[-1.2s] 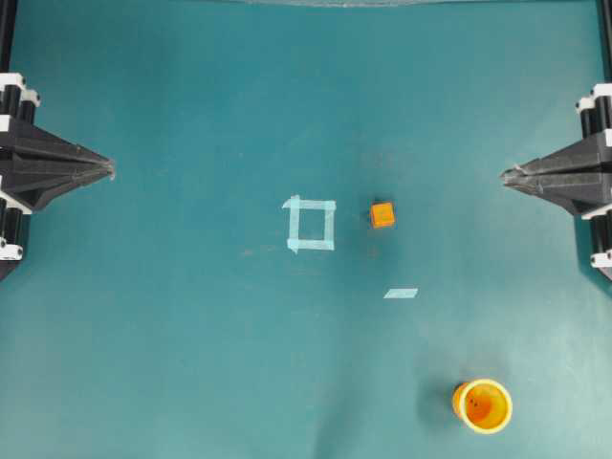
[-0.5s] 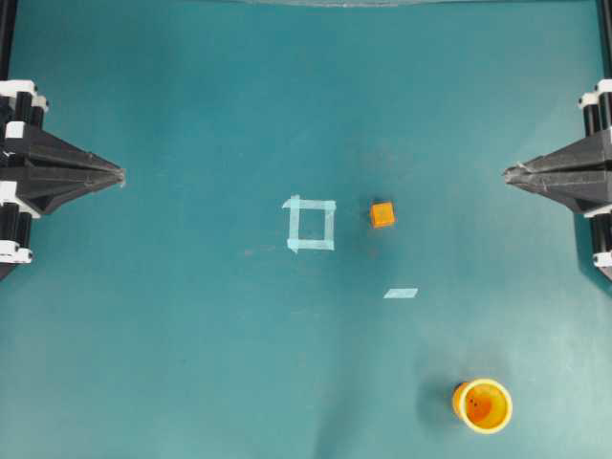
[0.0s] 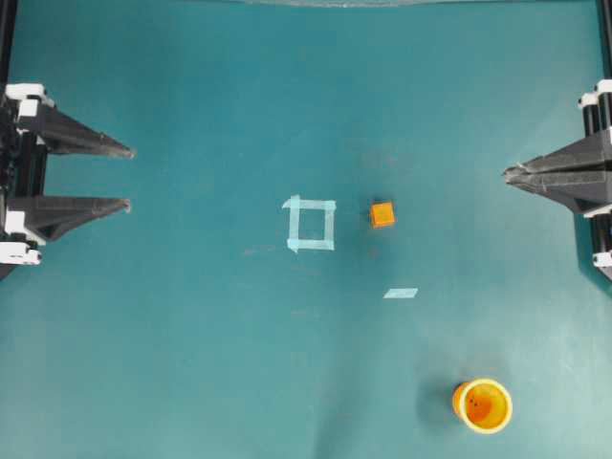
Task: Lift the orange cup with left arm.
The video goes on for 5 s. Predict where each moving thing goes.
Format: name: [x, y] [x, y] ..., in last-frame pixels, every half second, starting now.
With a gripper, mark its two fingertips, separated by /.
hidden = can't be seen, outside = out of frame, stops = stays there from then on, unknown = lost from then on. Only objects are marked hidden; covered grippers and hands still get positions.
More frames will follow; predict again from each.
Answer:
robot's left gripper: [134, 143]/[128, 208] [193, 164]/[186, 241] [287, 230]/[273, 305] [330, 268]/[313, 342] [367, 285]/[351, 359] [379, 307]/[362, 381] [415, 327]/[400, 396] [436, 346]/[420, 413] [452, 369]/[438, 434] [470, 385]/[455, 450] [484, 375]/[471, 440]
robot's right gripper: [513, 190]/[511, 164] [512, 191]/[510, 165] [510, 191]/[508, 165] [510, 192]/[508, 166] [508, 192]/[506, 167] [505, 193]/[503, 168] [505, 194]/[502, 168] [505, 194]/[503, 168] [505, 195]/[502, 170] [505, 201]/[503, 175] [506, 202]/[503, 176]

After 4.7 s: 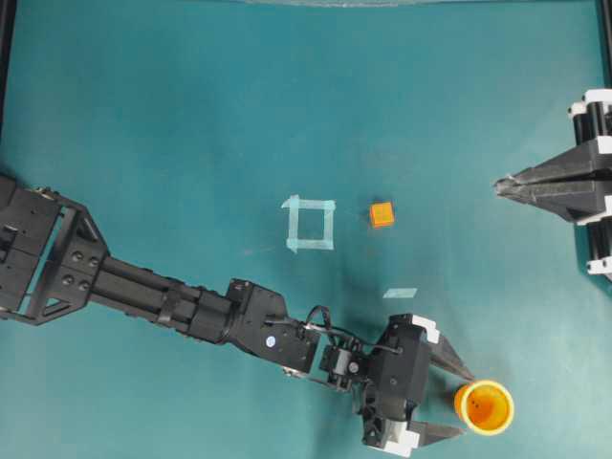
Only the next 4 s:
orange cup: [484, 407] [484, 407] [484, 408] [487, 410] [503, 415] [525, 421] [529, 422] stops
robot's left gripper: [477, 375]/[463, 440] [494, 378]/[481, 443] [495, 389]/[485, 439] [492, 388]/[479, 437] [520, 392]/[504, 447] [540, 397]/[523, 456] stops

